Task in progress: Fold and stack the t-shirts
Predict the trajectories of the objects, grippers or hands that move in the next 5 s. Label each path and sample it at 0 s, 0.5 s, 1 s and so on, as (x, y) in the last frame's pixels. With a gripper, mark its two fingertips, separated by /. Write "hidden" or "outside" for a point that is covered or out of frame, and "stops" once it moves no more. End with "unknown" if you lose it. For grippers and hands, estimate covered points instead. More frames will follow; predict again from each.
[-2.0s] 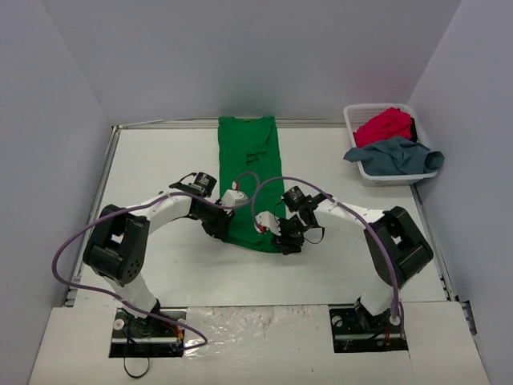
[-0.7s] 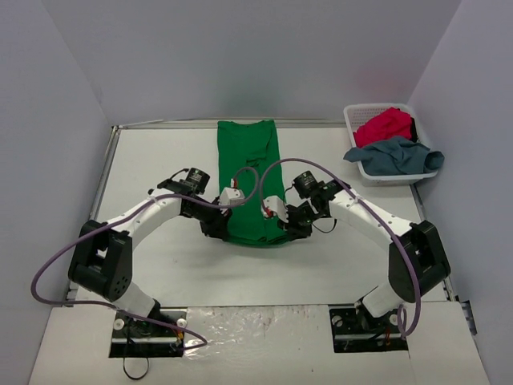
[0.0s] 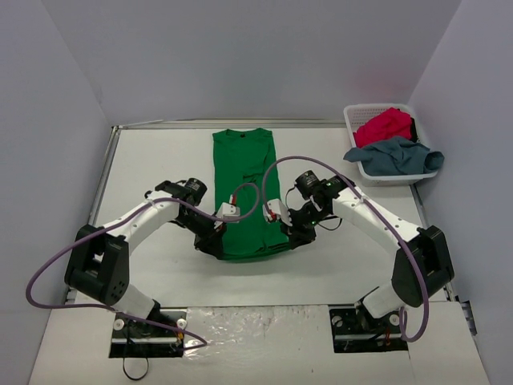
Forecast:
green t-shirt: (248, 197) (246, 198) (245, 193) (245, 191) (245, 189) stops
robot's left gripper: (223, 256)/(222, 257) (219, 259)/(219, 261) (218, 245)/(218, 247) (218, 232)/(218, 234) (216, 219)/(216, 220) (218, 204)/(218, 205) (219, 198)/(219, 199) (217, 194)/(217, 202) (211, 181)/(216, 198) (213, 213)/(217, 239) (211, 203)/(218, 230)
robot's right gripper: (290, 248)/(290, 245) (288, 246)/(288, 244) (283, 234)/(283, 232) (281, 214)/(281, 212) (278, 200)/(277, 198) (277, 190)/(277, 188) (276, 183)/(276, 181) (276, 189)/(274, 175) (278, 186)/(278, 171) (285, 206)/(285, 192) (289, 217)/(291, 204)

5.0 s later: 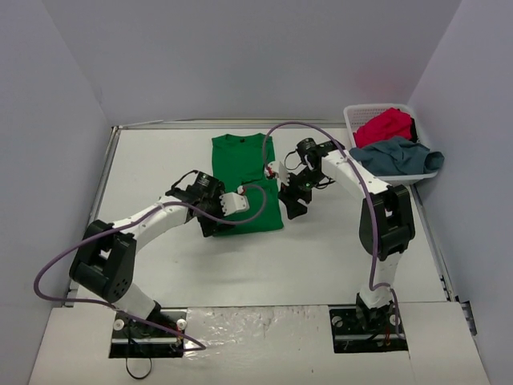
green t-shirt: (246, 185) (246, 185) (245, 185) (243, 189) (240, 191) (239, 191) (241, 199) (246, 214) (248, 214) (248, 210) (248, 205)
robot's left gripper: (211, 203)/(217, 230) (212, 216)/(216, 238) (215, 226)/(216, 230) (215, 235)/(215, 236) (218, 237)/(218, 238) (216, 238)/(216, 239) (213, 239)/(213, 240) (207, 251)/(207, 253) (208, 239)/(208, 241) (210, 217)/(210, 219) (206, 186)/(207, 204)
robot's right gripper: (289, 217)/(290, 204) (290, 216)/(292, 203) (290, 216)/(292, 204) (292, 228)/(292, 215) (281, 242)/(279, 226) (274, 235)/(274, 225) (277, 234)/(276, 232) (282, 244)/(282, 242) (282, 238)/(281, 236) (280, 208)/(279, 206) (276, 192)/(275, 175)

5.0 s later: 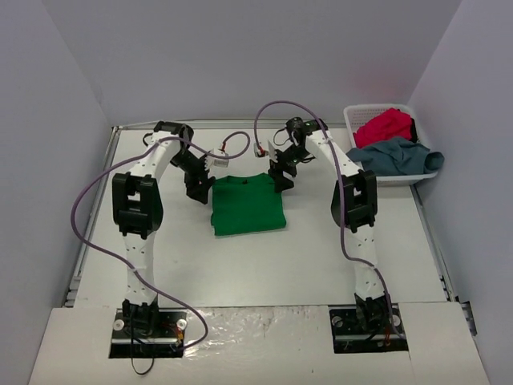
green t-shirt: (248, 205) (248, 205) (248, 205) (248, 205) (248, 205) (248, 205) (247, 204) (244, 204) (239, 206) stops
robot's left gripper: (207, 186)/(207, 204) (191, 177)/(199, 198) (173, 196)/(194, 210) (179, 201)/(199, 210) (174, 203)/(190, 203) (168, 204)/(184, 202) (170, 204)/(184, 202) (180, 207)/(191, 201) (200, 214)/(209, 204) (206, 219)/(215, 208) (217, 221)/(220, 216)
robot's right gripper: (276, 192)/(274, 176) (274, 185)/(280, 163) (264, 194)/(275, 169) (266, 206)/(267, 200) (222, 229)/(223, 221) (227, 237)/(227, 224) (226, 231)/(226, 228) (217, 221)/(217, 219) (213, 227)/(213, 225) (213, 227)/(213, 225) (216, 224)/(215, 221)

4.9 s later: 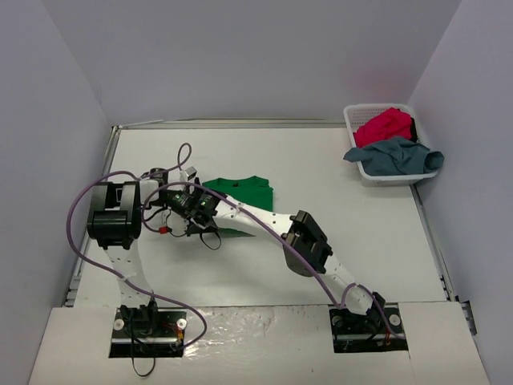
green t-shirt: (237, 207) (238, 206) (227, 202) (204, 185) (172, 169) (150, 161) (141, 159) (139, 157) (139, 155) (140, 153) (144, 151)
robot's left gripper: (213, 220)/(220, 210) (217, 224)/(218, 223) (205, 218)/(206, 217) (179, 196)/(180, 195) (143, 175)/(145, 175) (126, 172)/(127, 172) (112, 168)/(114, 168) (113, 167)/(115, 167) (115, 166)/(117, 165) (109, 166)/(123, 163) (102, 168)/(125, 162)
robot's right gripper: (214, 224)/(214, 222) (219, 242)/(216, 214) (264, 252)/(259, 223) (293, 236)/(297, 211) (298, 231)/(305, 209) (301, 232)/(309, 210) (301, 233)/(309, 213) stops

